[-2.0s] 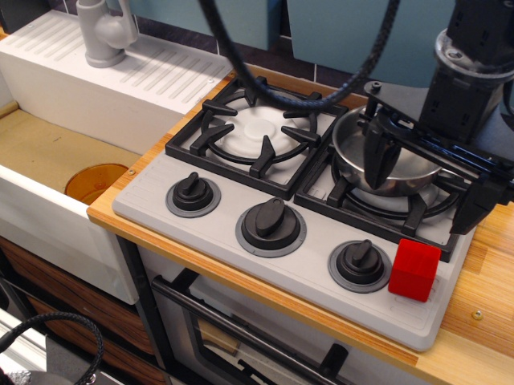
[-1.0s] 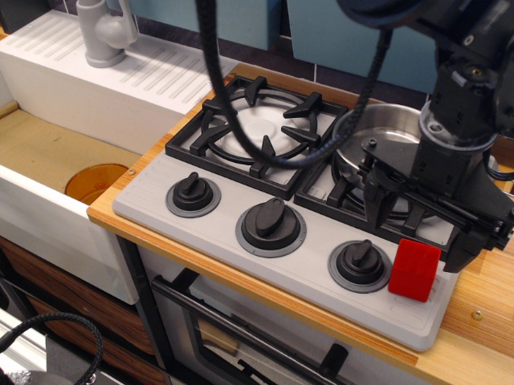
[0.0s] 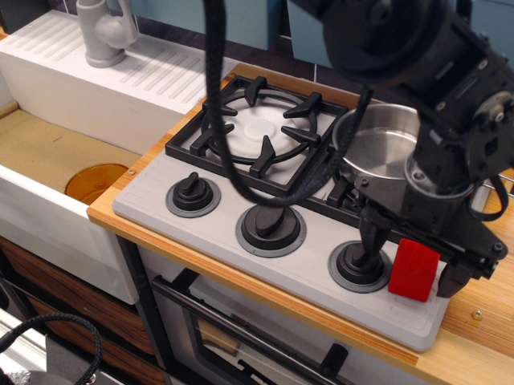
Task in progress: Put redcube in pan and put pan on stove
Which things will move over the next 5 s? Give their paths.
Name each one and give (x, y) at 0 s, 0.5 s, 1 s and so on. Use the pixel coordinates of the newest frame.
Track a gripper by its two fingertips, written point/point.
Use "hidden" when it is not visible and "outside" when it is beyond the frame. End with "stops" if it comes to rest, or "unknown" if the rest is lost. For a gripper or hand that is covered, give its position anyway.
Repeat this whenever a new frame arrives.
red cube: (414, 269) (411, 278) (414, 244) (415, 128) (401, 82) (399, 99) (376, 159) stops
black robot gripper: (369, 257)/(444, 296) (377, 281)/(431, 311) (378, 251)/(432, 282) (382, 135)/(433, 164) (373, 91)/(413, 114) (380, 99)/(422, 124) (391, 111)/(449, 152) (365, 80)/(416, 119) (320, 42)/(365, 78) (310, 74)/(350, 111) (308, 108)/(348, 143)

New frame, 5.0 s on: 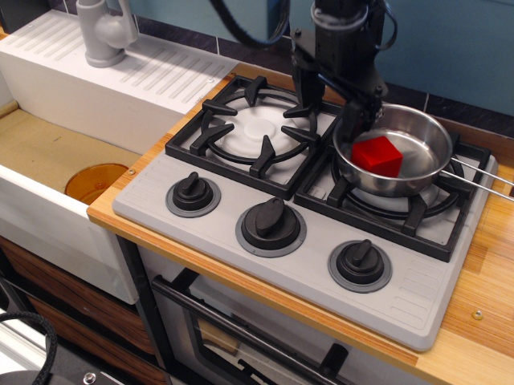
red cube: (376, 159) (387, 163) (393, 169) (372, 183) (378, 163) (346, 101) (296, 49) (263, 60) (265, 90) (250, 106) (235, 127)
steel pan with wire handle: (393, 151) (393, 151) (397, 156) (387, 170) (393, 151) (354, 90) (306, 38) (272, 51) (273, 77) (256, 93) (242, 113)
black robot gripper: (308, 108)/(348, 143) (310, 135)/(352, 164) (325, 152)/(351, 166) (327, 146)/(341, 157) (332, 119)/(341, 128) (297, 62)/(306, 72) (255, 13)/(265, 22) (234, 26)/(244, 34) (238, 57)/(247, 65) (222, 73)/(231, 81) (210, 95)/(220, 103)

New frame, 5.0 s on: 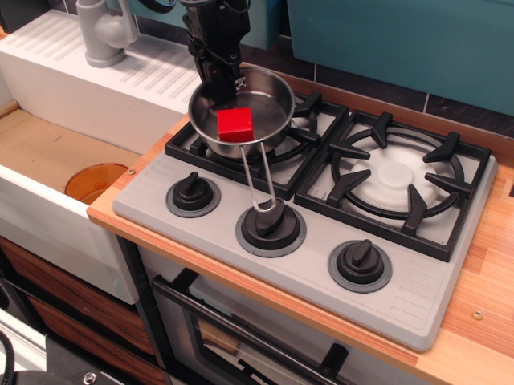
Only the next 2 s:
black robot gripper: (210, 95)/(220, 103) (200, 89)/(226, 111) (196, 67)/(228, 91) (202, 50)/(237, 76) (208, 34)/(245, 61)

